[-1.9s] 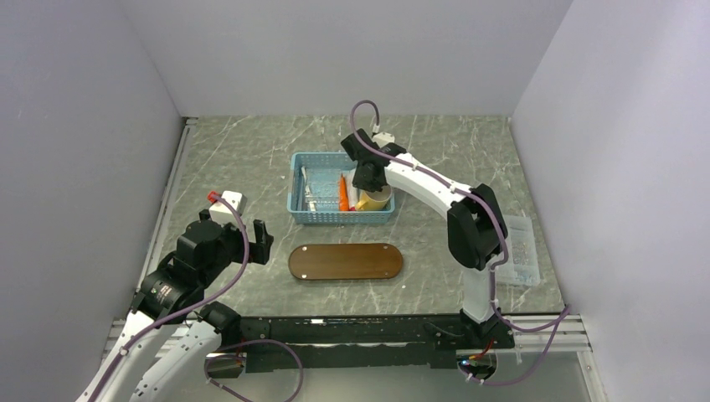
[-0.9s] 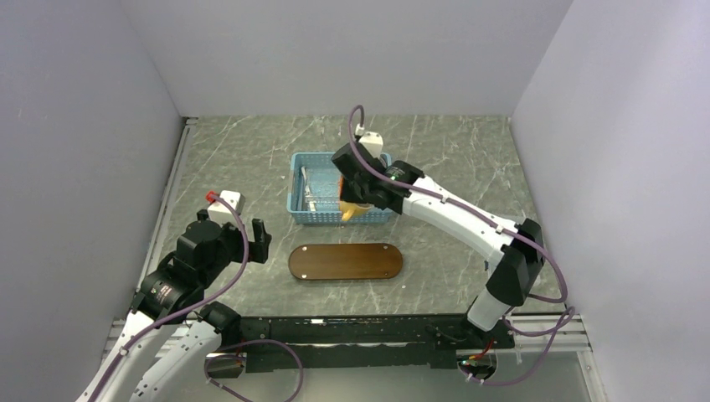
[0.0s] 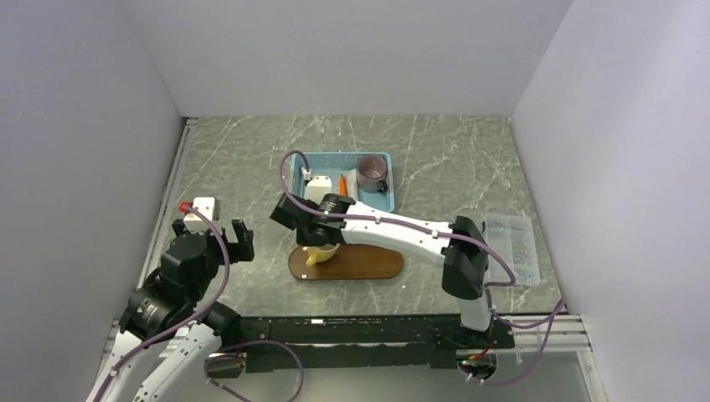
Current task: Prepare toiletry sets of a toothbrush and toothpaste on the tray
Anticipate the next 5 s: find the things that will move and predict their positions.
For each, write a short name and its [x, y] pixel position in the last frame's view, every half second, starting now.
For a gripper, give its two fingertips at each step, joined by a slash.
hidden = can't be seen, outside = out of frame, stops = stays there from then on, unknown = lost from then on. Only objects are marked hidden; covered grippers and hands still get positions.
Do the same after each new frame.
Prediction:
yellow mug: [322, 249] [316, 253] [311, 256] [309, 258] [304, 259] [304, 260] [303, 255] stops
robot's left gripper: [214, 230]/[251, 231] [201, 235]/[238, 231] [197, 236]/[235, 231] [197, 236]/[235, 231] [197, 236]/[235, 232] [199, 236]/[236, 232] [212, 235]/[248, 233] [247, 237]/[279, 239] [273, 249]/[299, 249] [285, 254]/[298, 253] [291, 250]/[295, 250]
robot's right gripper: [310, 237]/[310, 237] [303, 241]/[304, 241] [297, 244]/[298, 244] [296, 245]/[297, 245] [290, 247]/[294, 247] [290, 249]/[299, 249] [300, 240]/[314, 240] [321, 239]/[335, 238] [356, 242]/[370, 241] [371, 243]/[386, 244] [377, 244]/[391, 245]

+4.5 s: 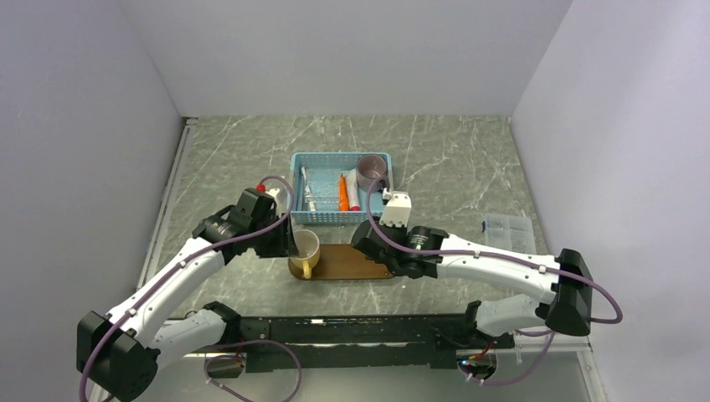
robot's left gripper: [286, 254]/[298, 253] [291, 250]/[295, 249] [291, 241]/[291, 241] [286, 245]/[286, 245] [287, 245]/[287, 245] [285, 245]/[285, 245] [286, 247]/[286, 247] [285, 247]/[288, 247] [283, 240]/[295, 243] [270, 217]/[292, 221] [253, 220]/[284, 227]
robot's right gripper: [372, 243]/[386, 244] [377, 244]/[391, 245] [379, 243]/[393, 244] [379, 244]/[393, 245] [378, 245]/[393, 246] [377, 244]/[392, 245] [376, 245]/[391, 246] [376, 246]/[392, 247] [377, 245]/[394, 246] [370, 219]/[393, 219] [356, 188]/[385, 183]

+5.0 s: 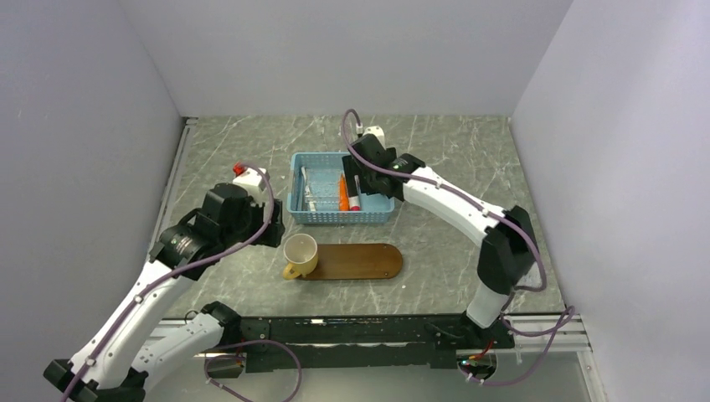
purple mug: hidden [373, 173] [373, 174] [373, 175] [373, 175] [375, 165] [378, 170] [383, 216] [392, 249] [390, 256] [387, 258]
robot's right gripper: [355, 187]/[384, 182] [348, 166]/[369, 161] [350, 172]/[365, 169] [356, 176]/[361, 175] [359, 176]/[360, 176] [360, 166]/[361, 166] [363, 165]/[365, 164] [371, 213]/[372, 212] [377, 249]/[379, 248] [375, 257]/[376, 256] [372, 257]/[373, 257]

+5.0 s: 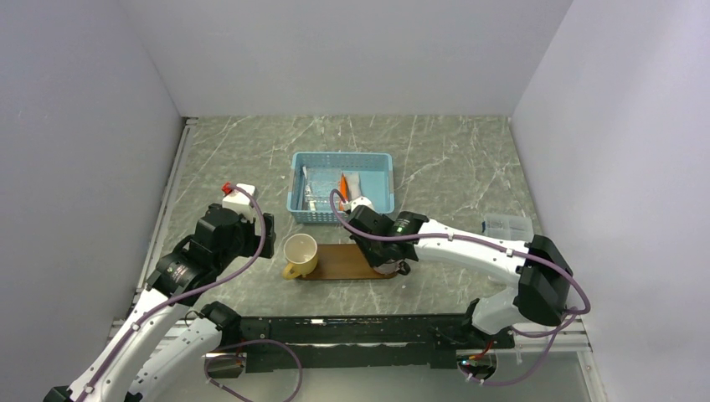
clear toothbrush holder: [324, 190] [324, 190] [324, 190] [324, 190] [324, 190] [324, 190] [324, 190] [324, 190] [324, 190] [329, 188] [341, 182]
white toothpaste tube with red cap: [355, 191] [355, 191] [355, 191] hidden hidden [355, 191] [355, 191] [355, 191] [355, 191] [360, 191] [372, 191]
orange toothpaste tube: [344, 193] [344, 193] [344, 193] hidden hidden [344, 193] [344, 193] [344, 193] [344, 193] [350, 193] [361, 193]
robot's right gripper: [372, 258]/[373, 257] [373, 259]/[374, 258] [370, 259]/[379, 254] [361, 232]/[377, 224] [329, 205]/[349, 196] [322, 186]/[338, 184] [319, 188]/[334, 188] [318, 186]/[331, 186] [322, 187]/[326, 187] [331, 188]/[331, 188] [340, 180]/[340, 180]

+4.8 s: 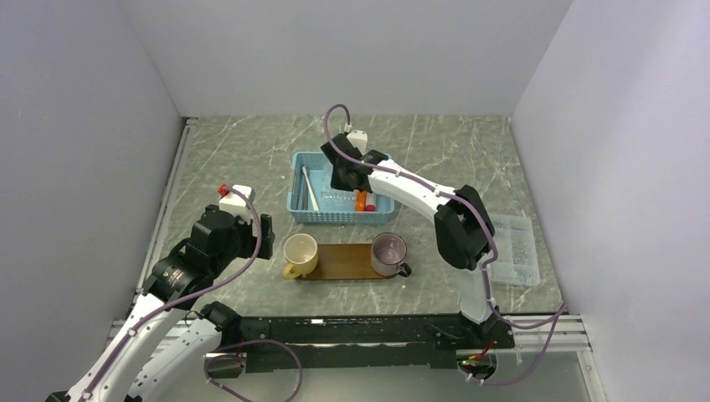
clear toothbrush holder: [341, 184] [342, 178] [341, 174] [344, 191] [346, 213] [347, 235] [348, 246] [348, 253] stops
robot's right gripper: [340, 184]/[341, 184] [340, 178]/[341, 178] [340, 175]/[341, 175] [341, 190]/[342, 190] [347, 214]/[348, 214] [348, 231]/[349, 231] [350, 241]/[351, 241] [350, 251]/[351, 251] [346, 255]/[347, 255] stops

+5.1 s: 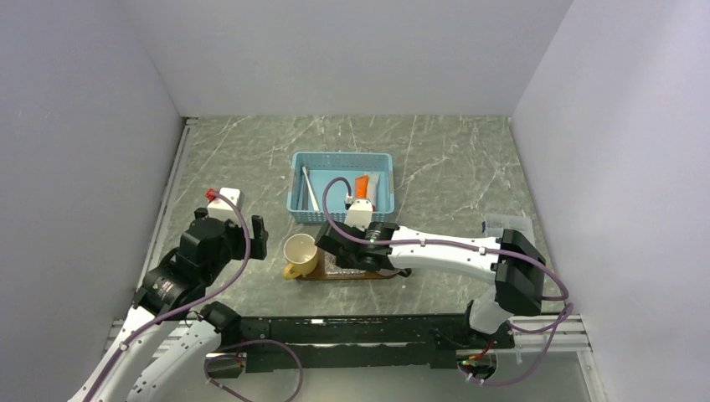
white toothpaste tube with red cap: [372, 191] [372, 191] [372, 191] [372, 191] [372, 191] [372, 191] [372, 191] [372, 191] [372, 191] [375, 182] [364, 173]
robot's right gripper: [343, 256]/[348, 256] [343, 256]/[352, 256] [341, 252]/[351, 252] [340, 238]/[350, 238] [359, 200]/[371, 200] [359, 189]/[370, 189] [367, 193]/[377, 193] [368, 197]/[378, 198] [370, 199]/[374, 200] [374, 186]/[378, 186] [366, 182]/[370, 181]

